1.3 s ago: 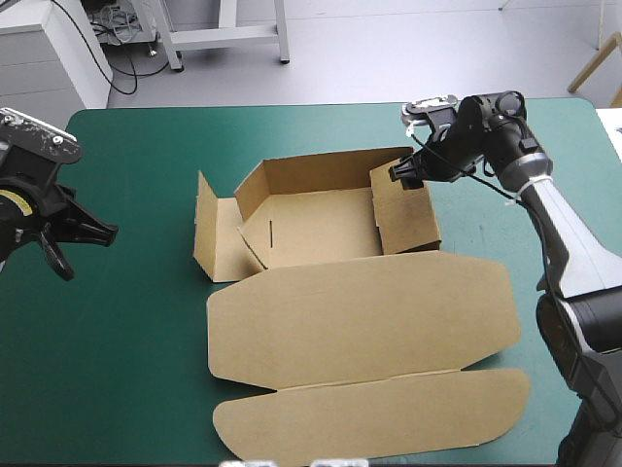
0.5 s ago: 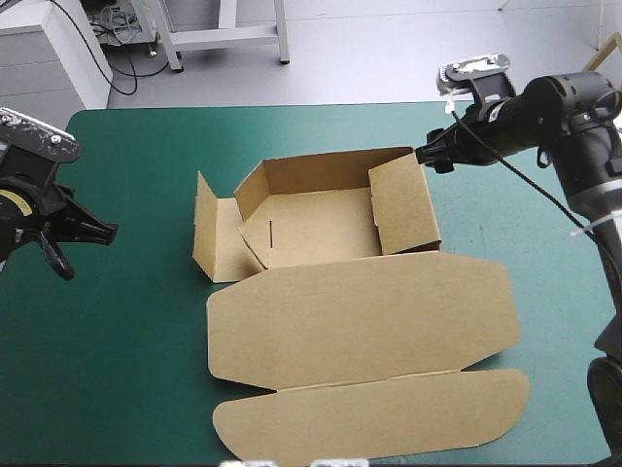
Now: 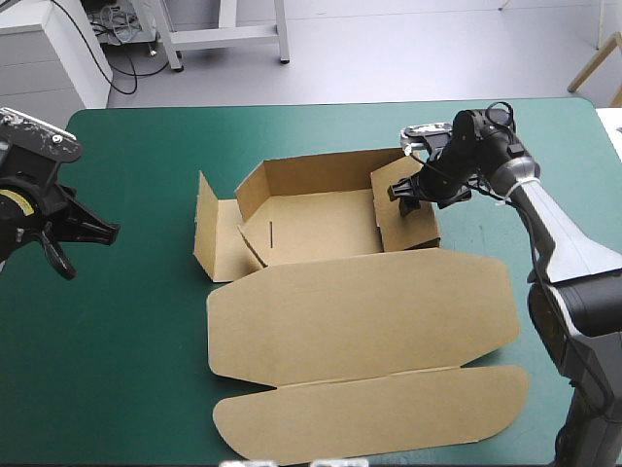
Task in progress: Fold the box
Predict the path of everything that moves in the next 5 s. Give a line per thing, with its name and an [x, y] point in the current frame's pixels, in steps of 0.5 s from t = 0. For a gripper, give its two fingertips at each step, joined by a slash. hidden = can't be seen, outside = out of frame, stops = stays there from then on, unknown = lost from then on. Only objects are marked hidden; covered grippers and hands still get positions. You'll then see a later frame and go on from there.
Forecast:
brown cardboard box: [356, 306] [368, 305] [380, 304] [402, 294] [432, 266] [431, 257] [426, 256] [423, 256] [416, 257] [404, 248] [389, 233]
left gripper: [119, 228]/[115, 238] [119, 227]/[115, 238] [119, 227]/[115, 238] [119, 228]/[115, 240] [125, 241]/[121, 252] [138, 265]/[136, 275] [163, 275]/[162, 286] [196, 249]/[196, 260] [227, 220]/[227, 232] [240, 199]/[244, 212] [242, 178]/[253, 193]
right gripper: [389, 193]/[402, 207] [400, 188]/[413, 199] [411, 183]/[423, 192] [436, 171]/[447, 176] [486, 153]/[497, 155] [498, 151]/[509, 152] [496, 150]/[507, 151] [494, 151]/[505, 152] [491, 151]/[502, 152] [470, 145]/[481, 146] [438, 139]/[449, 139]

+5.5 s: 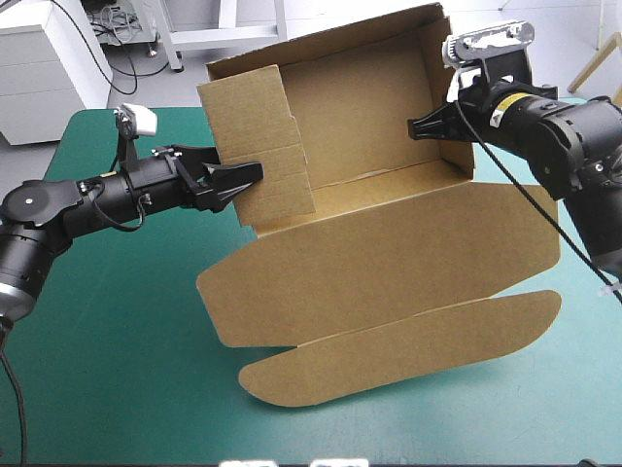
brown cardboard box: [373, 216] [369, 198] [357, 180] [348, 179] [353, 182] [350, 215] [347, 266] [338, 303] [342, 315] [346, 320] [347, 319]
left gripper: [248, 155]/[261, 171] [260, 145]/[284, 153] [255, 131]/[276, 137] [253, 128]/[277, 131] [268, 134]/[281, 135] [271, 149]/[283, 150] [280, 183]/[293, 183] [275, 206]/[289, 206] [262, 224]/[288, 222] [253, 230]/[287, 228] [222, 196]/[247, 202]
right gripper: [409, 129]/[421, 129] [405, 116]/[417, 116] [403, 104]/[415, 105] [391, 106]/[402, 107] [392, 108]/[404, 109] [391, 129]/[403, 130] [381, 164]/[393, 165] [366, 192]/[378, 194] [360, 205]/[375, 213] [357, 207]/[372, 220] [373, 183]/[389, 195]

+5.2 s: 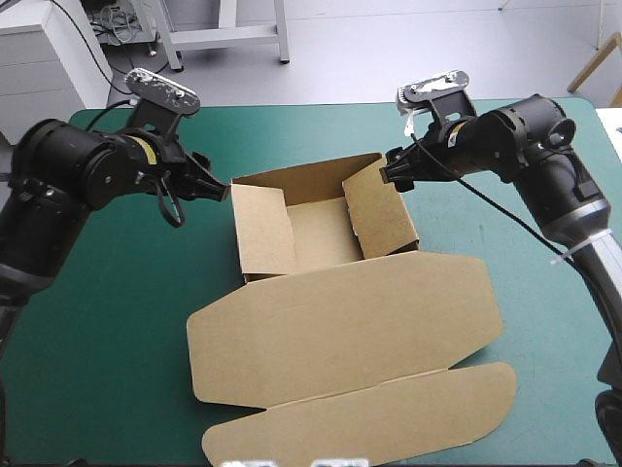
brown cardboard box: [347, 319] [347, 319] [347, 319] [347, 319] [347, 320] [371, 315] [450, 281] [516, 255] [518, 263] [526, 262] [526, 262]
left gripper: [205, 182]/[226, 193] [180, 252]/[190, 265] [175, 346]/[179, 355] [176, 369]/[175, 377] [178, 367]/[177, 377] [178, 368]/[177, 376] [177, 367]/[175, 376] [176, 366]/[173, 376] [179, 369]/[175, 378] [184, 365]/[180, 375] [187, 361]/[182, 372]
right gripper: [382, 175]/[398, 186] [384, 175]/[400, 187] [368, 185]/[383, 196] [351, 202]/[365, 212] [352, 202]/[364, 206] [372, 190]/[384, 193] [482, 165]/[494, 169] [576, 145]/[590, 152] [583, 143]/[607, 164] [581, 136]/[597, 153] [540, 148]/[550, 150]

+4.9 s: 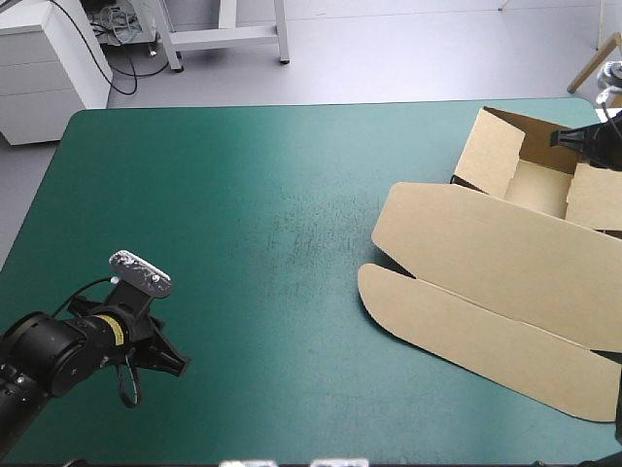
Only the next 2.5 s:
left gripper: [188, 361]/[183, 372] [186, 360]/[181, 372] [160, 396]/[153, 408] [147, 440]/[140, 454] [144, 443]/[137, 457] [143, 446]/[136, 459]
right gripper: [551, 138]/[563, 142] [490, 192]/[493, 186] [499, 326]/[498, 317] [491, 397]/[489, 387] [491, 403]/[489, 392] [491, 406]/[489, 395]

